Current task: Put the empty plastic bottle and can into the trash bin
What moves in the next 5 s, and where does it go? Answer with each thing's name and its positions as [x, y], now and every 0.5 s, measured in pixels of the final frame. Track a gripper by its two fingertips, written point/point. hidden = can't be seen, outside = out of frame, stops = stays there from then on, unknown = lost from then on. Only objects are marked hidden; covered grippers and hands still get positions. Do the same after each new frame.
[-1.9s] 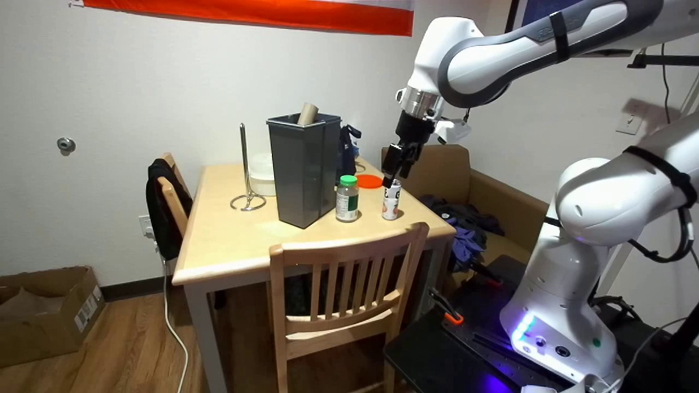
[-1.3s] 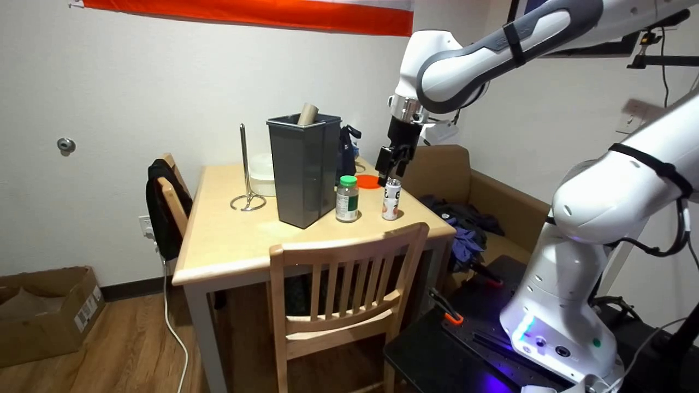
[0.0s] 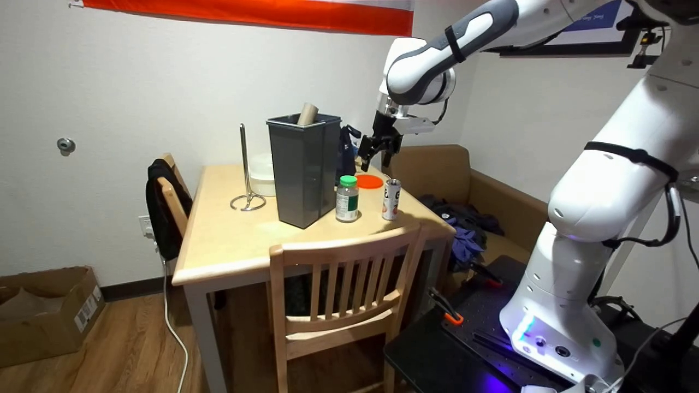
clear plastic bottle with green cap: [346, 199] [346, 199] [346, 199] [347, 199] [352, 198] [357, 188] [367, 154] [361, 121] [350, 98] [345, 86] [336, 79]
gripper: [384, 166]/[365, 170] [364, 169]/[344, 172] [358, 171]/[338, 175] [359, 178]/[339, 182] [360, 181]/[346, 184] [364, 174]/[349, 177] [376, 137]/[361, 141] [374, 97]/[358, 101] [358, 74]/[341, 75] [358, 73]/[340, 74] [348, 36]/[330, 38]

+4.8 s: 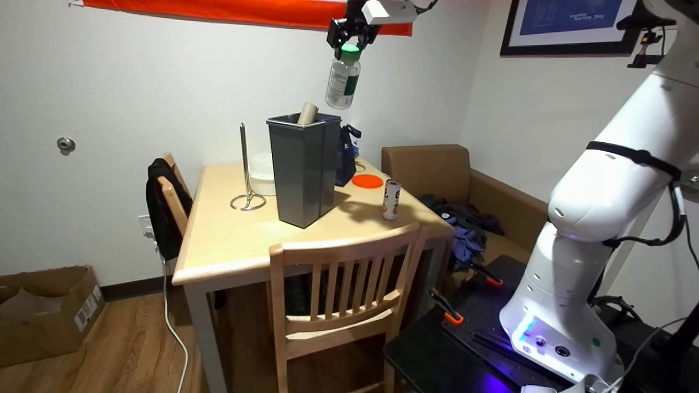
clear plastic bottle with green cap: [343, 77] [326, 82] [309, 87] [296, 93] [303, 106] [297, 120] stops
gripper: [354, 55]/[336, 58] [323, 25]/[305, 27] [303, 53]/[286, 56] [306, 72]/[290, 76] [311, 88]/[296, 93] [319, 84]/[297, 89] [339, 47]/[315, 51] [366, 62]/[341, 68] [366, 103]/[342, 108] [381, 138]/[358, 144] [377, 142]/[354, 147]

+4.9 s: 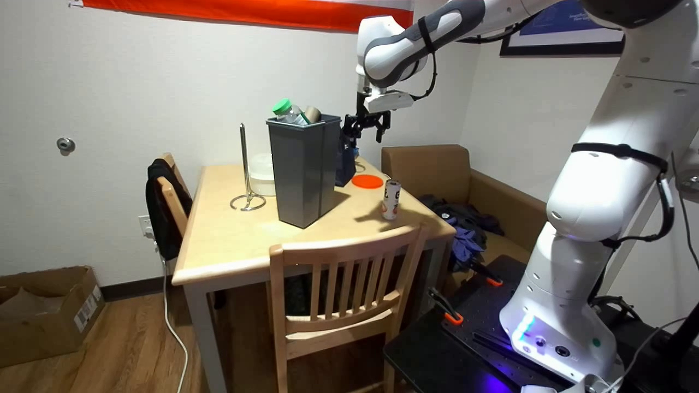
slim white drink can: [391, 200] [391, 200] [391, 200] [391, 200] [391, 200] [391, 200] [391, 200] [390, 197] [384, 183] [389, 152] [389, 120]
gripper: [377, 142]/[354, 147] [380, 148]/[356, 153] [394, 160]/[370, 163] [404, 173]/[380, 174] [404, 184]/[380, 183] [402, 187]/[378, 186] [403, 188]/[380, 186] [400, 188]/[384, 187] [393, 171]/[378, 171] [398, 138]/[382, 140] [397, 105]/[381, 108]

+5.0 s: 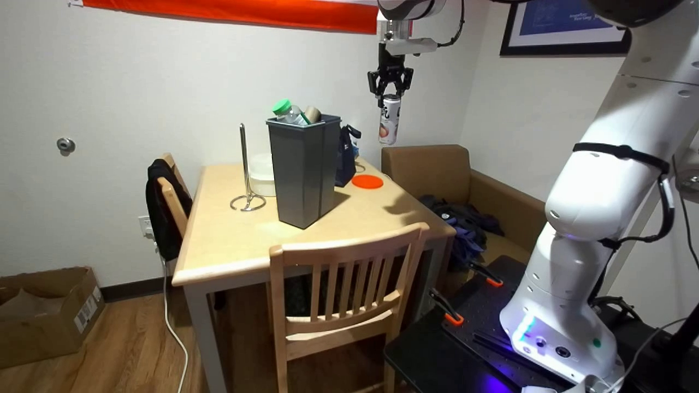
slim white drink can: [389, 120] [378, 115] [368, 110] [358, 106] [352, 108] [346, 89] [335, 81] [321, 91] [319, 101] [322, 112] [324, 119]
gripper: [397, 105]/[381, 108] [392, 100]/[376, 102] [381, 93]/[366, 95] [364, 90]/[350, 92] [358, 92]/[344, 94] [355, 78]/[340, 79] [342, 61]/[327, 61] [328, 77]/[314, 77] [326, 86]/[312, 88] [329, 96]/[316, 98] [330, 104]/[317, 106]

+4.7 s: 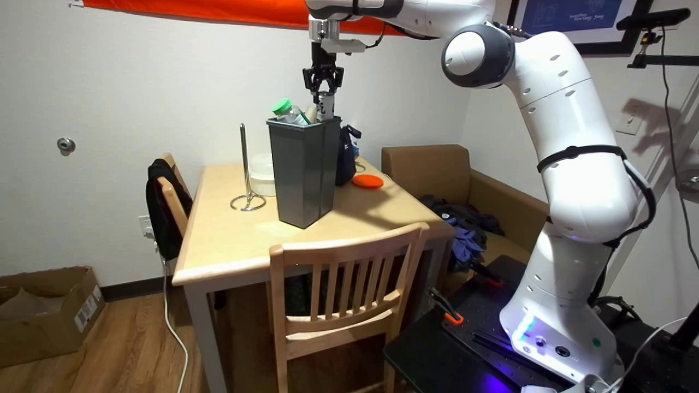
gripper: [330, 101]/[317, 103] [330, 105]/[317, 107] [330, 107]/[317, 109] [330, 107]/[317, 109] [331, 106]/[310, 110] [327, 101]/[306, 106] [326, 95]/[305, 100] [328, 76]/[306, 80] [342, 60]/[318, 62] [368, 79]/[343, 82] [390, 105]/[364, 109]

